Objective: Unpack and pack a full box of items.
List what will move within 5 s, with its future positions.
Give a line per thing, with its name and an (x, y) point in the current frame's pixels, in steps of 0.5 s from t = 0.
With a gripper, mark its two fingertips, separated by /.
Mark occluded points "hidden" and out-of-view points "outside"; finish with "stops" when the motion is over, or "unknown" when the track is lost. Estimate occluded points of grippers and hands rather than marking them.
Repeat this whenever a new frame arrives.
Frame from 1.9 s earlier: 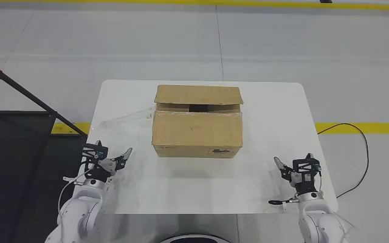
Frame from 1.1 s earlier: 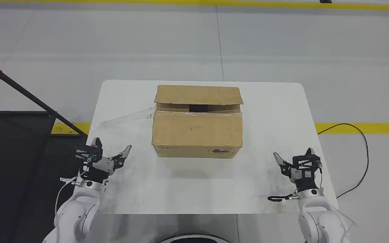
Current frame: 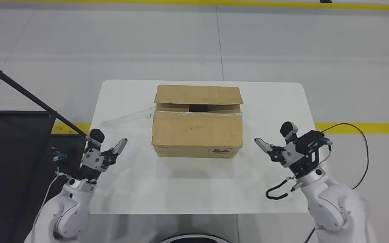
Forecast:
cardboard box: (198, 122) (198, 122) (198, 122) (195, 122) (191, 124) (191, 124) (195, 125) (204, 132) stops
metal ring: hidden hidden hidden hidden hidden hidden (193, 129) (200, 130) stops
metal flange: hidden hidden hidden hidden hidden hidden (198, 140) (205, 140) stops
robot's left gripper: (93, 130)/(126, 140) (95, 124)/(122, 134) (95, 124)/(122, 133) (95, 124)/(122, 134) (99, 123)/(127, 134) (102, 124)/(135, 128) (121, 124)/(154, 134) (127, 122)/(160, 135) (120, 129)/(154, 141) (111, 127)/(146, 136) (111, 126)/(146, 138)
robot's right gripper: (253, 141)/(286, 123) (248, 127)/(260, 111) (241, 120)/(245, 111) (241, 123)/(238, 111) (237, 147)/(230, 124) (237, 163)/(227, 133) (238, 178)/(229, 142) (238, 188)/(229, 150) (242, 190)/(233, 153) (245, 187)/(238, 152) (240, 185)/(236, 153)

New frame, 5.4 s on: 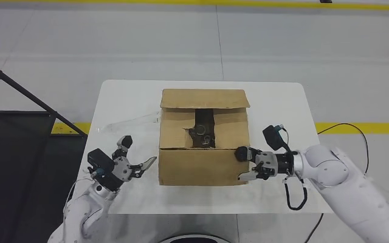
cardboard box: (204, 135) (204, 135) (204, 135) (204, 135) (204, 135) (204, 130) stops
robot's left gripper: (124, 134)/(156, 158) (132, 136)/(163, 161) (132, 136)/(163, 161) (132, 136)/(163, 161) (132, 136)/(163, 161) (132, 136)/(163, 161) (132, 136)/(163, 161) (132, 136)/(163, 162) (134, 139)/(165, 165) (135, 139)/(166, 166) (128, 137)/(162, 162)
robot's right gripper: (239, 180)/(235, 150) (242, 163)/(236, 136) (243, 143)/(236, 127) (242, 111)/(236, 117) (241, 94)/(234, 102) (240, 73)/(235, 83) (239, 72)/(234, 83) (236, 54)/(236, 73) (234, 52)/(235, 74) (227, 59)/(233, 81) (219, 61)/(220, 80)

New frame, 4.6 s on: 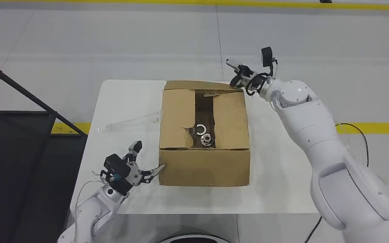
robot's left gripper: (136, 139)/(166, 166) (124, 136)/(158, 160) (107, 131)/(144, 145) (128, 129)/(163, 145) (126, 130)/(161, 145) (105, 130)/(142, 141) (93, 127)/(131, 135) (95, 117)/(134, 126) (88, 122)/(127, 129) (70, 133)/(111, 136) (60, 137)/(99, 142)
robot's right gripper: (227, 59)/(233, 82) (213, 65)/(216, 83) (192, 92)/(203, 104) (186, 100)/(197, 111) (184, 99)/(193, 111) (179, 88)/(187, 102) (161, 81)/(173, 94) (158, 76)/(170, 92) (155, 77)/(168, 93) (145, 76)/(158, 92) (130, 95)/(153, 101)

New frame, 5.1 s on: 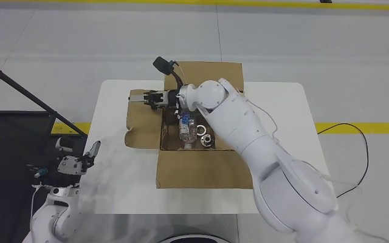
robot's left gripper: (60, 138)/(99, 142) (60, 137)/(98, 144) (56, 134)/(97, 143) (58, 114)/(107, 134) (114, 100)/(159, 130) (155, 101)/(193, 135) (174, 103)/(209, 136) (204, 109)/(236, 133) (210, 121)/(239, 132) (212, 126)/(240, 125) (214, 125)/(242, 123)
robot's right gripper: (129, 97)/(153, 102) (128, 101)/(153, 104) (130, 103)/(152, 101) (155, 95)/(167, 85) (198, 101)/(200, 84) (235, 115)/(233, 93) (236, 119)/(235, 94) (255, 130)/(255, 100) stops

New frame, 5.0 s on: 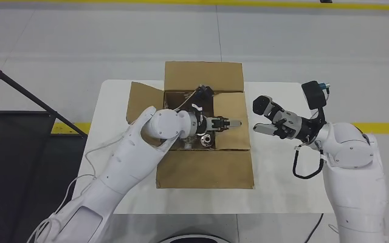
robot's left gripper: (214, 125)/(242, 123) (225, 118)/(254, 119) (250, 113)/(282, 117) (256, 122)/(290, 126) (260, 121)/(293, 126) (239, 100)/(270, 105) (163, 92)/(177, 92) (124, 106)/(123, 104) (123, 107)/(122, 106) (110, 104)/(102, 100) (110, 104)/(102, 100)
robot's right gripper: (255, 130)/(255, 100) (267, 127)/(269, 98) (300, 131)/(303, 102) (330, 136)/(335, 113) (333, 136)/(338, 116) (310, 128)/(330, 105) (245, 111)/(282, 84) (202, 121)/(229, 92) (199, 124)/(225, 95) (189, 130)/(213, 105) (196, 127)/(208, 118)

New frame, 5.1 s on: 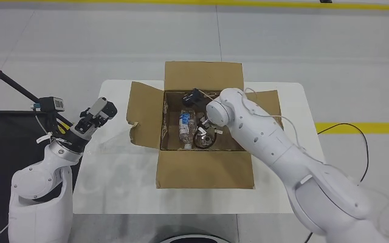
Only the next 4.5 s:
metal ring: (201, 131) (201, 131) (200, 130) (199, 129) (199, 127) (201, 125) (204, 124) (214, 121) (239, 111) (292, 119)
robot's right gripper: (196, 128)/(208, 119) (197, 130)/(207, 123) (198, 132)/(207, 126) (203, 129)/(204, 128) (201, 123)/(201, 123) (205, 123)/(205, 123) (209, 119)/(209, 119) (212, 119)/(212, 118) (232, 107)/(233, 107) (304, 117)/(305, 117)

